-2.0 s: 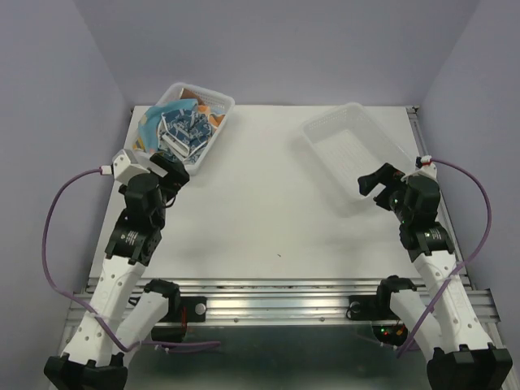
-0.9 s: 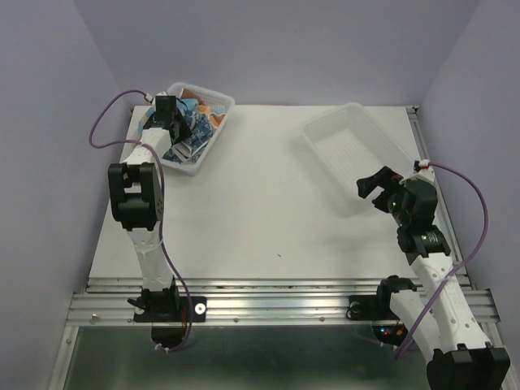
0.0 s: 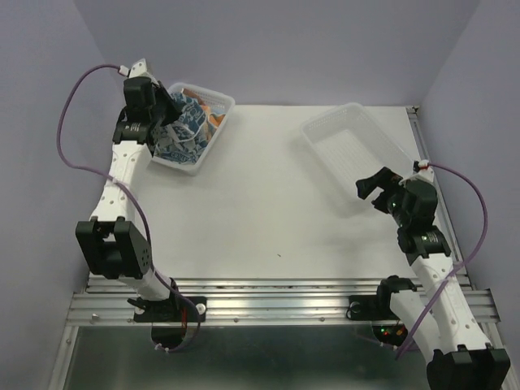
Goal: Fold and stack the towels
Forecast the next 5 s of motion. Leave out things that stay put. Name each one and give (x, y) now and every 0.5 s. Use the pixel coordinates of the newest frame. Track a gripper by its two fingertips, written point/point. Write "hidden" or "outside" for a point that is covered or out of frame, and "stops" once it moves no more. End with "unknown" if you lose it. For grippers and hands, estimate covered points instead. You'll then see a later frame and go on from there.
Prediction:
navy and white patterned towel: (180, 130) (234, 130) (282, 188) (287, 213) (286, 188) (273, 185) stops
robot's left gripper: (180, 107)/(180, 107) (254, 111)/(254, 111) (284, 147)/(284, 147) (314, 187)/(314, 187) (283, 145)/(283, 145) (262, 127)/(282, 118) (241, 168)/(263, 163) (226, 205)/(248, 197) (228, 213)/(251, 205) (230, 217)/(254, 210) (233, 220)/(256, 213)
robot's right gripper: (358, 180)/(380, 191) (358, 182)/(379, 192) (364, 186)/(385, 196) (366, 188)/(387, 198) (361, 186)/(382, 198) (348, 187)/(368, 192) (301, 211)/(326, 210) (307, 203)/(329, 206) (309, 205)/(324, 207) (308, 201)/(319, 203) (313, 209)/(320, 211)

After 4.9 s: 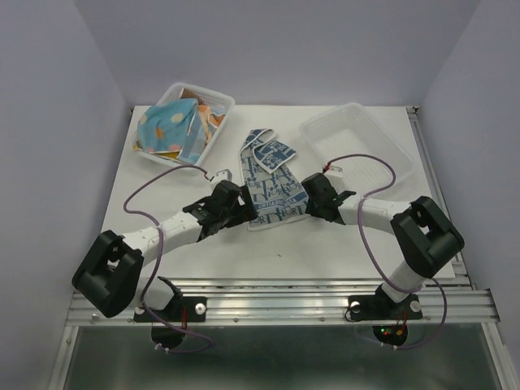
navy and white patterned towel: (272, 182) (274, 184) (274, 184) (275, 183) (275, 184) (275, 189) (263, 201) (272, 219) (272, 222) (263, 210) (260, 206)
robot's left gripper: (232, 219)/(256, 212) (236, 223)/(257, 218) (241, 226)/(257, 223) (245, 229)/(258, 227) (251, 225)/(251, 225) (246, 185)/(246, 185) (215, 148)/(215, 148) (228, 169)/(228, 169) (240, 169)/(240, 169) (226, 137)/(226, 137) (223, 145)/(223, 145)
robot's right gripper: (312, 208)/(320, 210) (314, 211)/(315, 211) (312, 211)/(314, 211) (313, 212)/(314, 213) (314, 215)/(314, 215) (311, 188)/(311, 188) (328, 142)/(328, 142) (335, 160)/(335, 160) (316, 157)/(316, 157) (300, 141)/(300, 141) (294, 142)/(294, 142)

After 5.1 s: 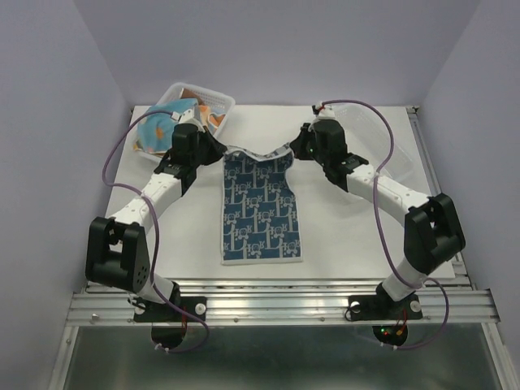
navy and white patterned towel: (260, 206) (260, 214) (261, 220) (259, 216) (258, 203) (259, 209) (259, 221) (259, 226) stops
robot's left gripper: (225, 147)/(225, 147) (222, 180)/(222, 180) (217, 204)/(217, 204) (214, 184)/(214, 184) (217, 141)/(217, 141) (216, 161)/(216, 161) (215, 198)/(215, 198) (219, 227)/(219, 227) (217, 235)/(217, 235) (221, 246)/(224, 244) (212, 239)/(230, 226)
robot's right gripper: (292, 143)/(292, 143) (293, 175)/(293, 175) (294, 209)/(294, 209) (295, 174)/(295, 174) (296, 139)/(296, 139) (295, 161)/(295, 161) (296, 202)/(296, 202) (297, 222)/(297, 222) (297, 231)/(297, 231) (298, 246)/(299, 246) (290, 242)/(311, 240)

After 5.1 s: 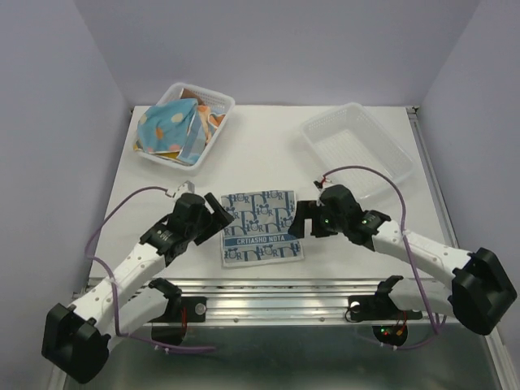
navy and white patterned towel: (261, 228) (261, 228) (261, 228) (260, 223) (259, 220) (260, 227) (260, 230) (260, 231) (260, 232) (260, 232) (271, 225)
robot's left gripper: (213, 230)/(232, 217) (215, 204)/(229, 196) (221, 199)/(224, 198) (224, 190)/(224, 190) (221, 194)/(221, 194) (222, 216)/(222, 216) (221, 227)/(221, 227) (221, 238)/(222, 238) (207, 235)/(226, 221) (201, 225)/(222, 212) (200, 225)/(220, 211)
robot's right gripper: (288, 231)/(310, 229) (289, 198)/(306, 198) (291, 194)/(298, 194) (293, 188)/(293, 188) (294, 192)/(294, 192) (295, 217)/(295, 217) (295, 230)/(295, 230) (298, 244)/(299, 244) (289, 233)/(307, 232) (286, 230)/(303, 229) (295, 225)/(295, 225)

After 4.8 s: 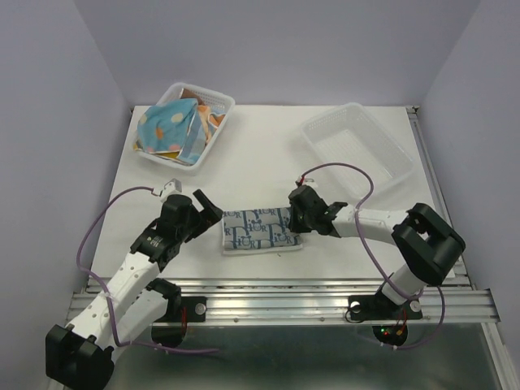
navy and white patterned towel: (261, 231) (287, 217) (321, 208) (338, 207) (361, 210) (384, 203) (394, 186) (384, 179) (366, 172) (355, 167) (350, 163)
robot's left gripper: (200, 225)/(221, 211) (199, 225)/(220, 211) (197, 221)/(219, 207) (195, 206)/(217, 192) (191, 196)/(214, 182) (186, 192)/(209, 177) (183, 192)/(206, 177) (183, 192)/(207, 177) (184, 189)/(207, 176) (183, 189)/(207, 175) (169, 163)/(192, 147)
robot's right gripper: (291, 226)/(294, 226) (313, 205)/(313, 205) (342, 197)/(342, 197) (348, 174)/(348, 174) (367, 181)/(367, 181) (401, 165)/(401, 165) (386, 147)/(386, 147) (368, 136)/(368, 136) (354, 142)/(354, 142) (348, 152)/(352, 130) (345, 126)/(363, 103)

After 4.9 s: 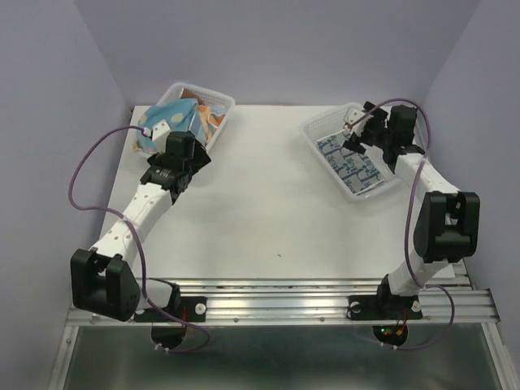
light blue polka dot towel: (171, 130) (171, 130) (171, 130) (172, 129) (173, 129) (175, 121) (204, 117) (250, 136) (261, 154) (272, 173) (278, 184)
robot's left gripper: (177, 171)/(200, 156) (152, 122)/(176, 111) (147, 108)/(172, 109) (144, 109)/(168, 113) (154, 113)/(154, 113) (155, 98)/(155, 98) (199, 55)/(199, 55) (224, 98)/(224, 98) (276, 129)/(276, 129) (256, 127)/(281, 128) (207, 198)/(232, 189)
robot's right gripper: (346, 138)/(359, 113) (331, 106)/(356, 103) (338, 140)/(362, 147) (342, 145)/(367, 153) (344, 146)/(369, 154) (346, 147)/(371, 155) (353, 149)/(378, 155) (358, 163)/(382, 166) (347, 174)/(371, 178) (321, 187)/(345, 187) (268, 232)/(292, 224)

